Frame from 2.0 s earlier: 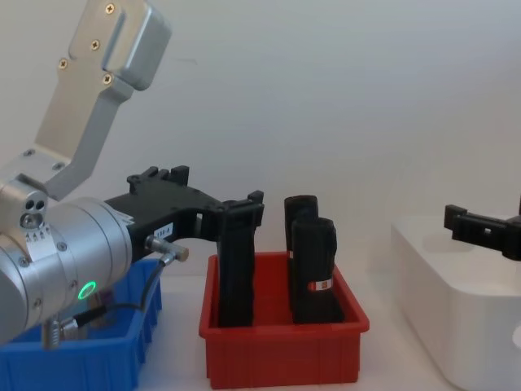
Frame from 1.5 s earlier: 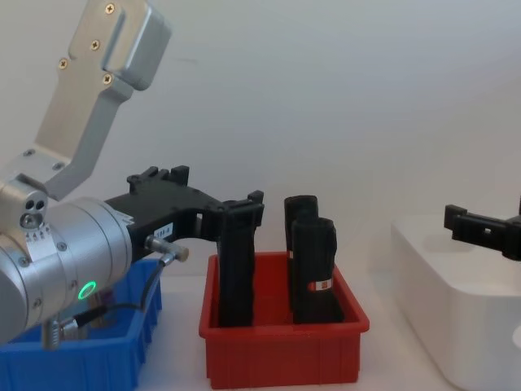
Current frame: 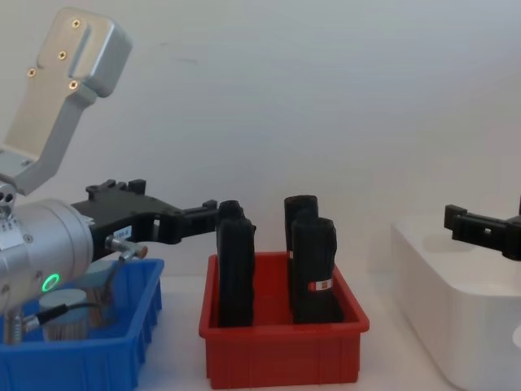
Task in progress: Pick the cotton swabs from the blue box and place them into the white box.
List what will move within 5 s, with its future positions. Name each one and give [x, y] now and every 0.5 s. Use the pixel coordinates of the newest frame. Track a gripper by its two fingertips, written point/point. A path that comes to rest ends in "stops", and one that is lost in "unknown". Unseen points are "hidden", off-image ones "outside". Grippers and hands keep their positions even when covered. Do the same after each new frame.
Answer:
cotton swab jar with light blue lid: [65, 322] [65, 322] [65, 322] [65, 322] [65, 322] [65, 322] [65, 322] [66, 316] [81, 267] [103, 213] [126, 192]
left gripper: [212, 209]/[138, 187] [167, 233]/[95, 216] [134, 253]/[64, 241] [120, 268]/[51, 257] [106, 283]/[37, 274] [96, 293]/[32, 285] [93, 294]/[39, 289] [91, 288]/[46, 286] [106, 234]/[60, 231] [131, 179]/[84, 173] [154, 157]/[109, 150]

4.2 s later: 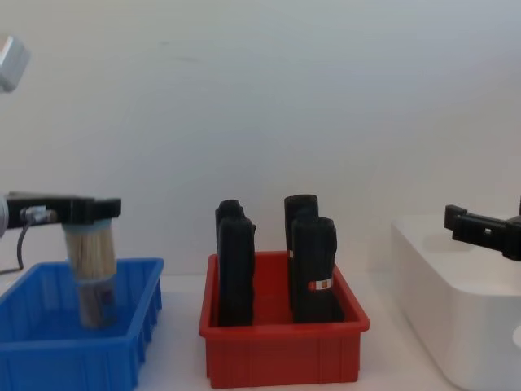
cotton swab jar with light blue lid: [90, 241] [112, 195] [135, 191] [159, 187] [185, 183] [223, 187] [244, 190] [251, 191] stops
left gripper: [116, 207]/[69, 203] [141, 160]/[94, 152] [164, 155]/[119, 148] [186, 151]/[143, 143] [212, 147]/[170, 138] [249, 149]/[209, 139] [270, 150]/[230, 141] [277, 151]/[237, 141] stops
right gripper: [451, 216]/[519, 203] [451, 216]/[519, 203] [451, 216]/[519, 203] [451, 216]/[519, 203] [451, 216]/[519, 203] [451, 216]/[519, 203] [451, 216]/[519, 203] [429, 222]/[501, 204] [374, 233]/[445, 207] [318, 239]/[385, 207] [289, 234]/[352, 200]

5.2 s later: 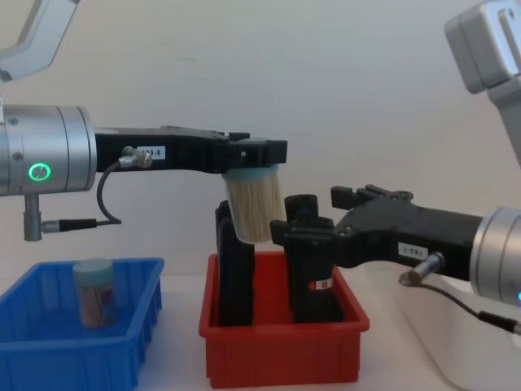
cotton swab jar with light blue lid: [254, 191] [254, 191] [254, 191] [253, 192] [250, 193] [258, 195] [299, 194] [378, 187] [451, 196] [497, 229] hidden
right gripper: [278, 231]/[339, 197] [257, 225]/[314, 191] [240, 226]/[293, 194] [230, 222]/[278, 198] [227, 219]/[267, 200] [235, 222]/[275, 201] [276, 220]/[317, 201] [353, 211]/[397, 197] [424, 214]/[472, 203] [470, 235]/[519, 225] [466, 245]/[519, 234]

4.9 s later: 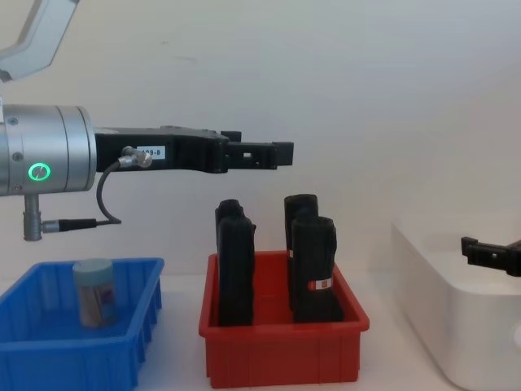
left gripper: [286, 153]/[232, 139] [286, 153]/[232, 139] [285, 159]/[230, 144] [281, 171]/[222, 153] [274, 187]/[209, 164] [266, 198]/[195, 172] [258, 200]/[182, 173] stops
right gripper: [466, 246]/[519, 235] [465, 241]/[519, 230] [463, 237]/[519, 226] [459, 230]/[519, 218] [454, 222]/[519, 209] [451, 216]/[519, 203] [451, 216]/[519, 203] [450, 216]/[519, 203] [417, 226]/[484, 211] [384, 236]/[448, 220] [352, 243]/[411, 226]

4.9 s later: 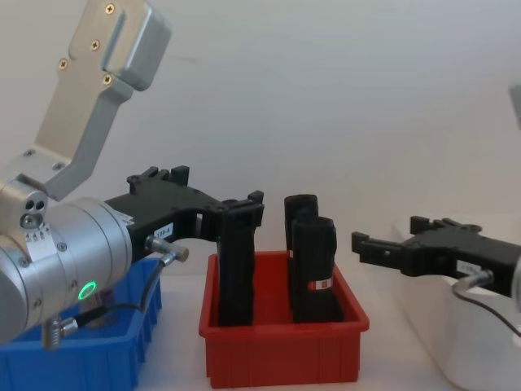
black bag roll with red label: [314, 287] [314, 287] [314, 287] [314, 287] [314, 281] [314, 252] [313, 223] [344, 185] [408, 163] [470, 188] [487, 286]
right gripper: [357, 242]/[417, 225] [333, 249]/[388, 231] [317, 253]/[369, 235] [304, 257]/[352, 239] [300, 252]/[337, 236] [304, 224]/[339, 208] [308, 196]/[340, 181] [344, 160]/[375, 145] [408, 136]/[441, 123] [465, 135]/[503, 125] [472, 140]/[519, 134]

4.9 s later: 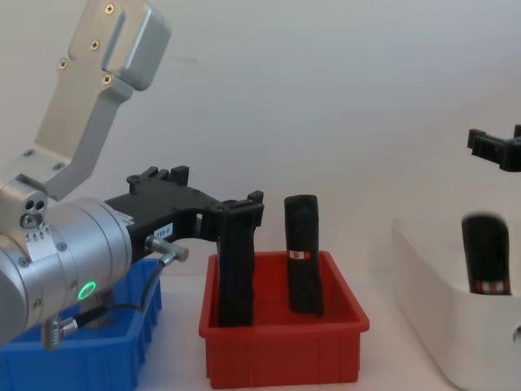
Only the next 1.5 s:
black bag roll with red label: [490, 286] [473, 286] hidden hidden
right gripper: [473, 138]/[519, 133] [469, 146]/[519, 138] [466, 162]/[519, 153] [462, 178]/[519, 167]

